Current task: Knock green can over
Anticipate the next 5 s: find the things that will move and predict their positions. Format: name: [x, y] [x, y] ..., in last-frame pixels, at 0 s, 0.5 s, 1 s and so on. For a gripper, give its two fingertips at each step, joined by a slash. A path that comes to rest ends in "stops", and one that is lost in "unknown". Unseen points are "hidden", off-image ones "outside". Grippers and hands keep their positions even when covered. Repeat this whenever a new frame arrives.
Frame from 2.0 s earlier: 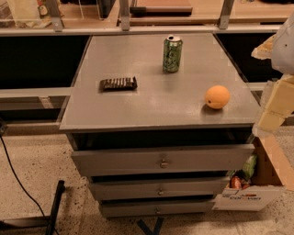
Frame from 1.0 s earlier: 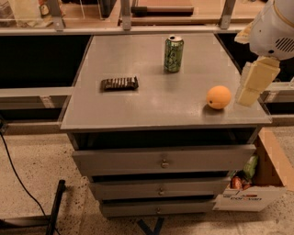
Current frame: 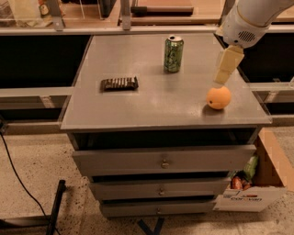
gripper with yellow fingers: [217, 86]/[216, 33] [206, 80]/[210, 35] [196, 74]/[203, 35] [194, 76]/[202, 38] [192, 78]/[201, 45] [189, 75]/[199, 47] [185, 70]/[196, 47] [180, 68]/[192, 45] [175, 68]/[187, 44] [170, 72]/[181, 46] [165, 74]/[177, 48]

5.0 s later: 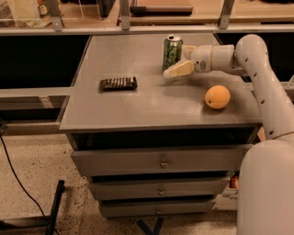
green can: [173, 54] [172, 54] [171, 55] [171, 55] [171, 55] [175, 54] [180, 51] [183, 51] [188, 52] [193, 52] [195, 62]
gripper with yellow fingers: [165, 74]/[177, 48] [164, 71]/[174, 48] [161, 64]/[169, 51] [162, 64]/[169, 51] [164, 65]/[170, 52] [171, 67]/[175, 52] [176, 64]/[180, 48] [181, 64]/[183, 47] [187, 65]/[187, 49] [193, 67]/[190, 50] [196, 76]/[192, 59]

